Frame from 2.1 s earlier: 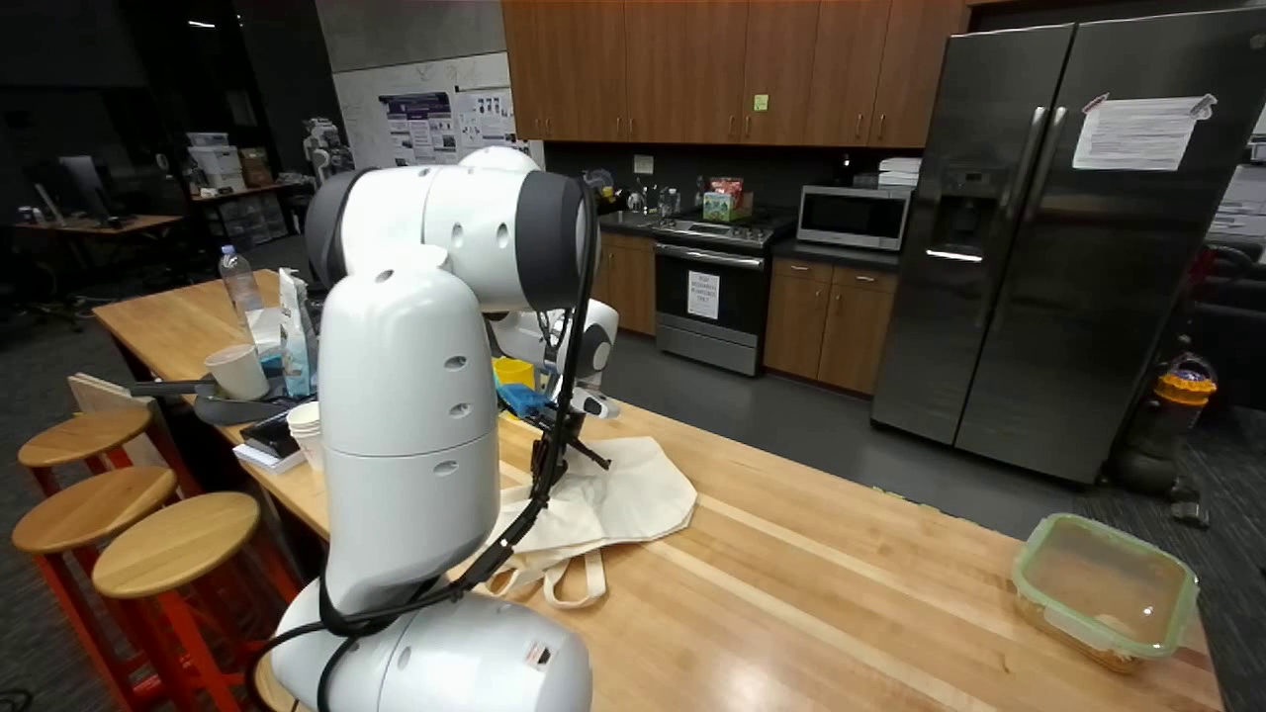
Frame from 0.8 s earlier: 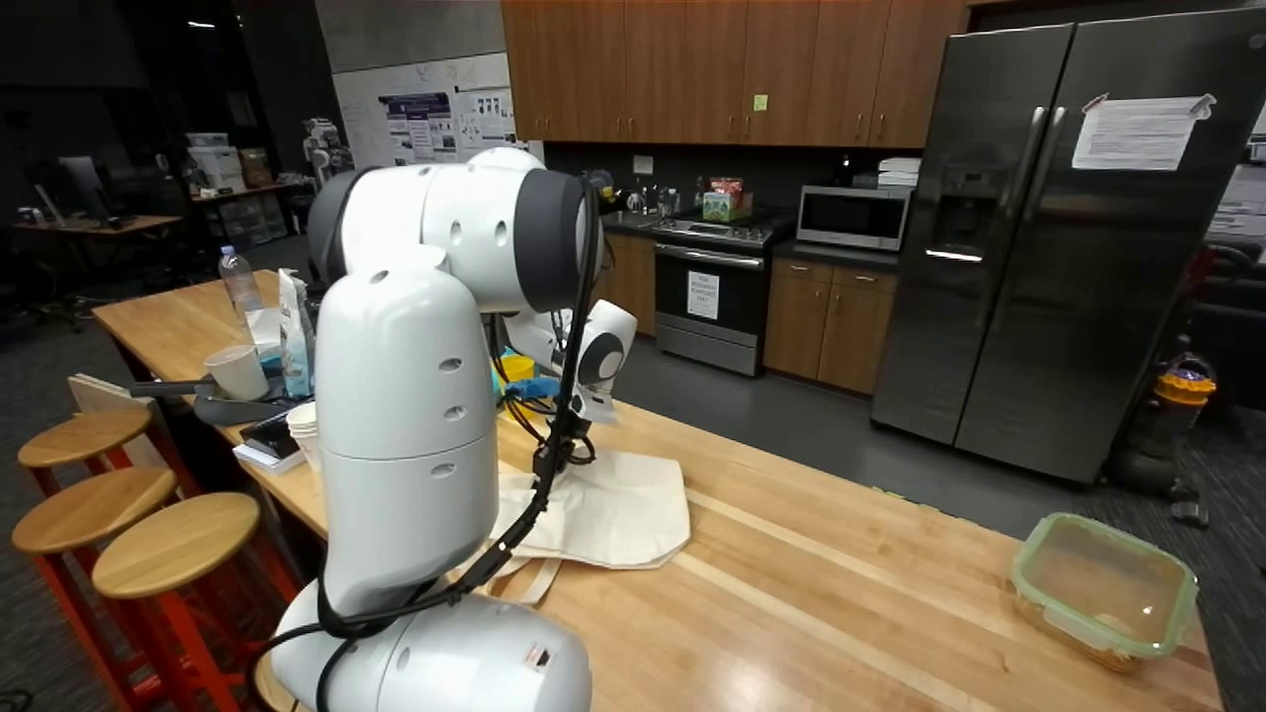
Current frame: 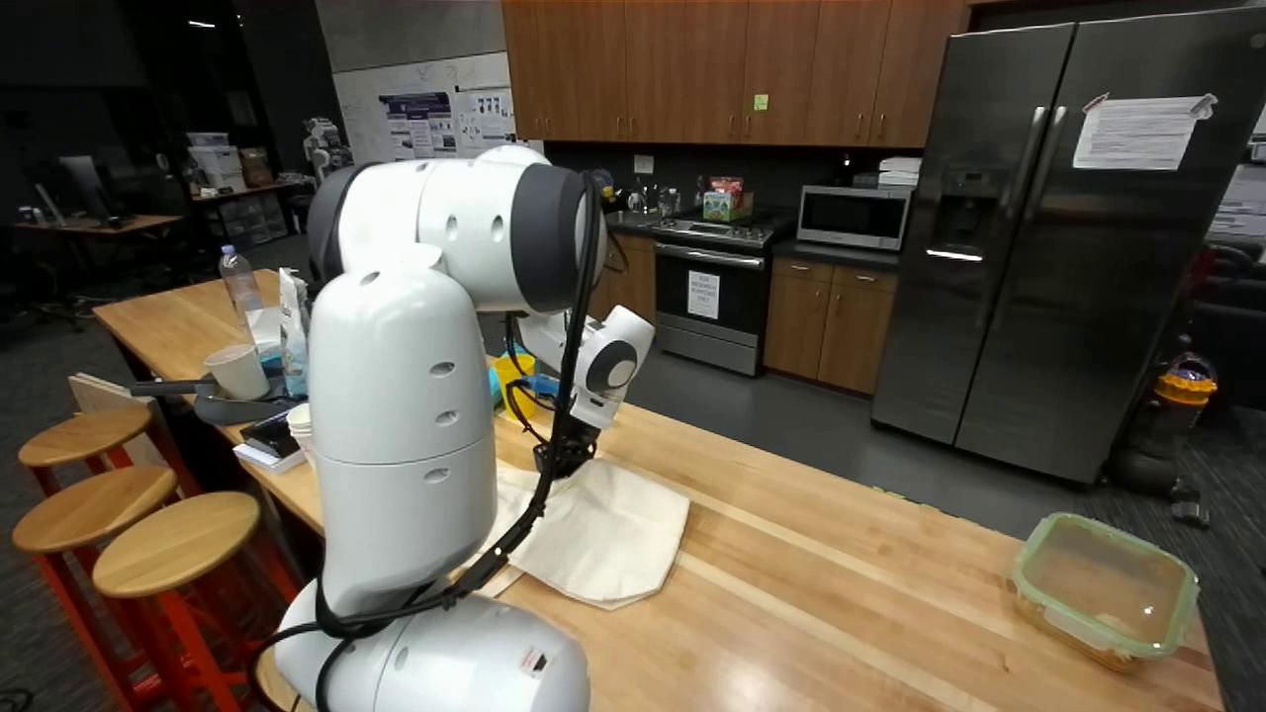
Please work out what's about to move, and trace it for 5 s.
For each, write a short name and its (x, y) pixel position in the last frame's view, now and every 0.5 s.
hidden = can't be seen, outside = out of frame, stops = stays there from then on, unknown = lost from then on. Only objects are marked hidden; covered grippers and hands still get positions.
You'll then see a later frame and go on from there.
white canvas tote bag: (570, 530) (566, 543) (564, 551) (562, 559) (560, 566) (562, 566) (562, 566) (561, 565) (556, 556) stops

